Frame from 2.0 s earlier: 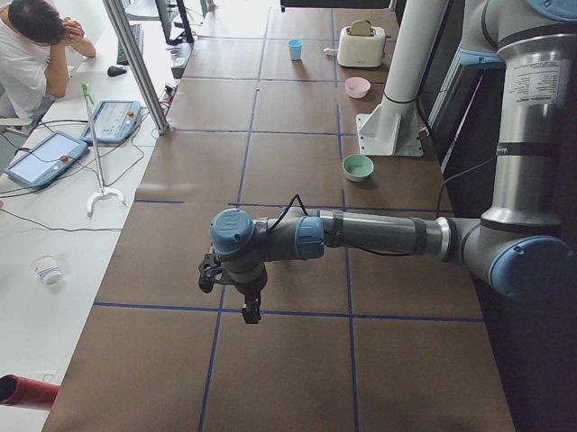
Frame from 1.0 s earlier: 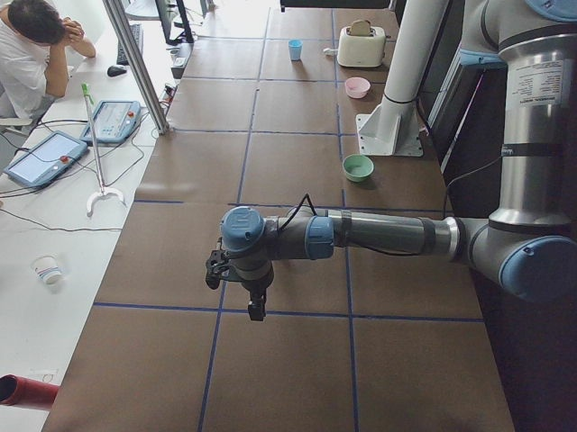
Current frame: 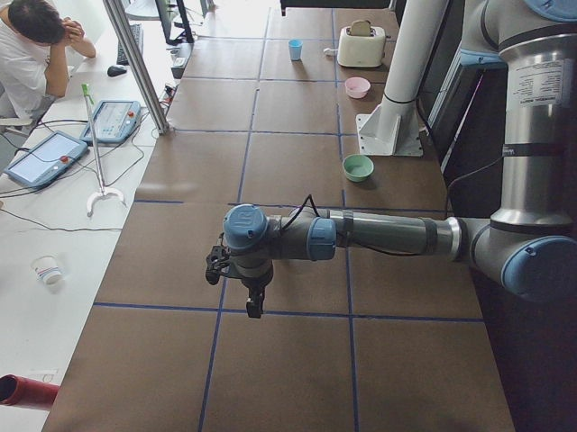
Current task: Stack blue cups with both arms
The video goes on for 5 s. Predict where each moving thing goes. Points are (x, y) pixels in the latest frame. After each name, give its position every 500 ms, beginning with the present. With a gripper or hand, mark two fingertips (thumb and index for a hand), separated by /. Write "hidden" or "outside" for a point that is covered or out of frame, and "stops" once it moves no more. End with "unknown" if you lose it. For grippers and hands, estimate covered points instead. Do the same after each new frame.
light blue cup: hidden hidden hidden (278, 239) (278, 239) hidden hidden hidden (289, 120) stops
robot's left gripper: (259, 308)/(265, 276) (260, 276)/(267, 247) (270, 261)/(276, 235) (275, 255)/(277, 230) (276, 259)/(279, 235) (278, 253)/(280, 243) (277, 207)/(277, 206) (290, 136)/(290, 136) (292, 124)/(292, 123) (295, 126)/(294, 126) (295, 128)/(295, 127)

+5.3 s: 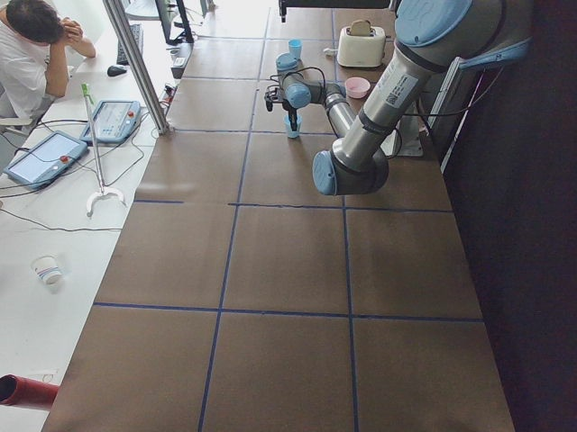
light blue cup: (295, 50) (295, 50) (295, 50) (295, 50) (295, 50) (295, 50) (294, 48) (294, 52) (296, 63) hidden hidden
human hand on the left: (59, 29)/(63, 21) (59, 29)/(64, 21) (59, 29)/(65, 21) (59, 29)/(66, 22) (59, 29)/(67, 22) (59, 29)/(68, 23) (59, 27)/(72, 24) stops
robot's left gripper: (295, 130)/(295, 125) (283, 127)/(281, 109) (273, 122)/(270, 103) (270, 121)/(268, 102) (270, 121)/(268, 102) (270, 120)/(268, 102) (267, 118)/(265, 98) (267, 128)/(266, 107) (268, 146)/(267, 125) stops
robot's right gripper: (284, 20)/(283, 13) (286, 22)/(284, 16) (290, 30)/(287, 23) (293, 36)/(291, 29) (295, 40)/(293, 33) (297, 45)/(295, 38) (294, 41)/(294, 40) (293, 42)/(293, 42) (298, 71)/(298, 71) (297, 91)/(297, 91) (294, 98)/(294, 98)

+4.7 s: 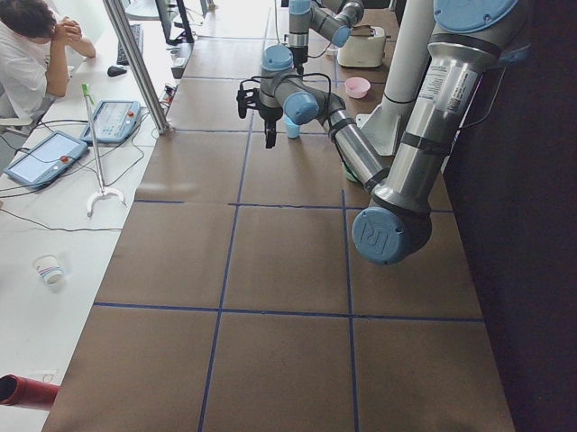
human hand on the left: (57, 24)/(76, 26) (57, 24)/(76, 26) (57, 24)/(76, 26) (57, 24)/(76, 26) (56, 24)/(75, 26) (53, 24)/(74, 25) (50, 22)/(70, 23) (47, 20)/(65, 21) (44, 17)/(60, 18) stops
human hand on the right: (63, 21)/(59, 25) (63, 21)/(59, 25) (63, 21)/(59, 25) (63, 21)/(59, 25) (62, 20)/(59, 25) (60, 20)/(58, 24) (57, 18)/(55, 22) (53, 16)/(51, 20) stops
robot's left gripper: (269, 147)/(268, 126) (269, 146)/(268, 125) (270, 145)/(268, 124) (270, 144)/(269, 123) (272, 154)/(271, 133) (270, 188)/(276, 168) (251, 228)/(263, 206) (237, 271)/(251, 245) (243, 294)/(255, 263) (244, 295)/(255, 264) (239, 305)/(252, 275)
robot's right gripper: (295, 94)/(295, 94) (295, 99)/(295, 99) (295, 101)/(295, 101) (293, 104)/(295, 101) (290, 89)/(295, 82) (280, 62)/(284, 53) (278, 31)/(278, 23) (280, 12)/(277, 4) (280, 6)/outside stops

